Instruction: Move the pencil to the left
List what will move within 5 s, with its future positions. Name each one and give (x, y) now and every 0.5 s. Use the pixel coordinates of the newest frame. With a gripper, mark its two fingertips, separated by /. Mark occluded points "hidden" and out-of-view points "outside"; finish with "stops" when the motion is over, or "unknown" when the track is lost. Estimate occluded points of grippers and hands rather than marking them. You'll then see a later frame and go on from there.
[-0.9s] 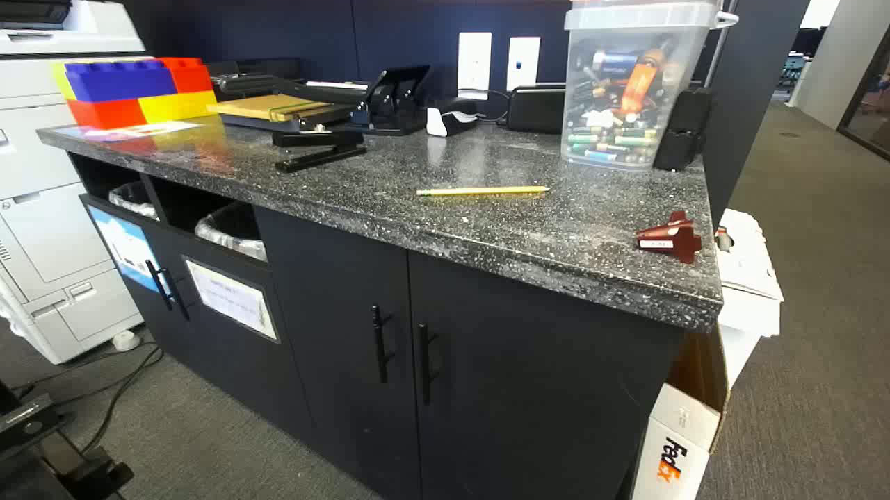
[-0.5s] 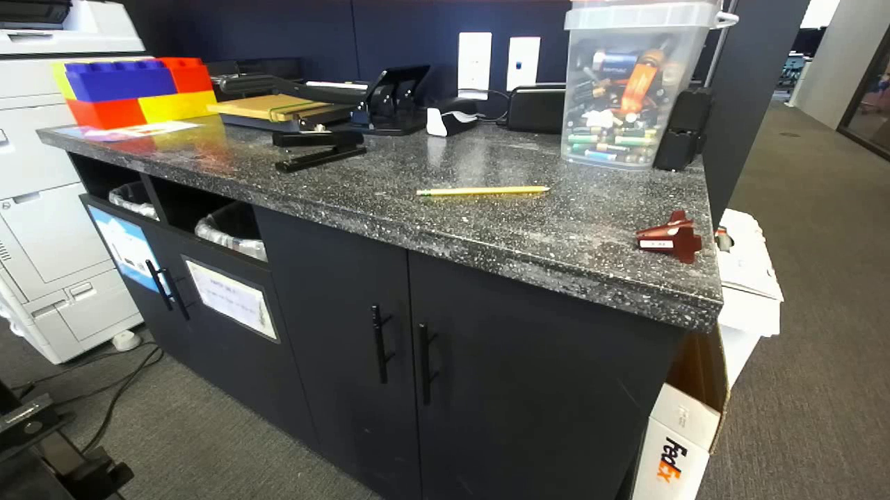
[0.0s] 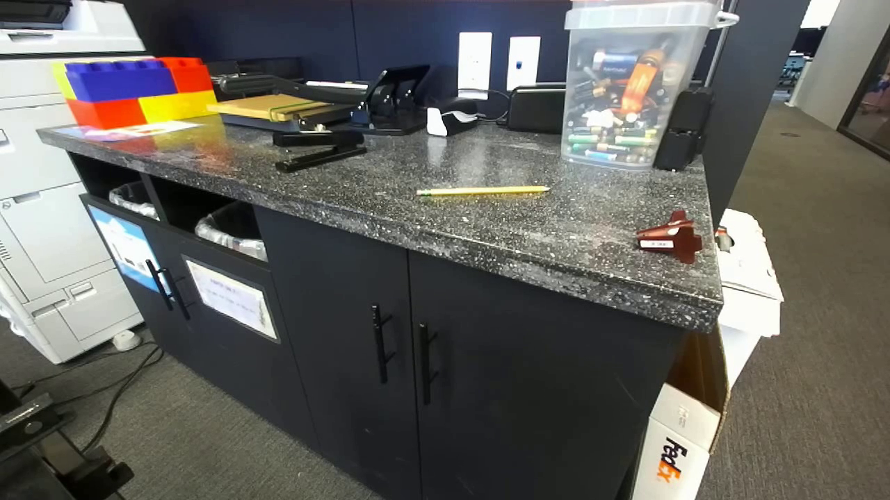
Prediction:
yellow pencil: (483, 190) (483, 190) (483, 190) (483, 190) (483, 190) (483, 190) (483, 190) (470, 173) (414, 103) (390, 137) (365, 170)
black robot gripper: outside outside (442, 90)/(424, 100) (465, 131)/(447, 128) (481, 162)/(463, 140) (479, 194)/(467, 171) (479, 198)/(472, 184) (468, 177)/(465, 171) (416, 107)/(411, 101) (392, 140)/(387, 134) (369, 173)/(363, 166)

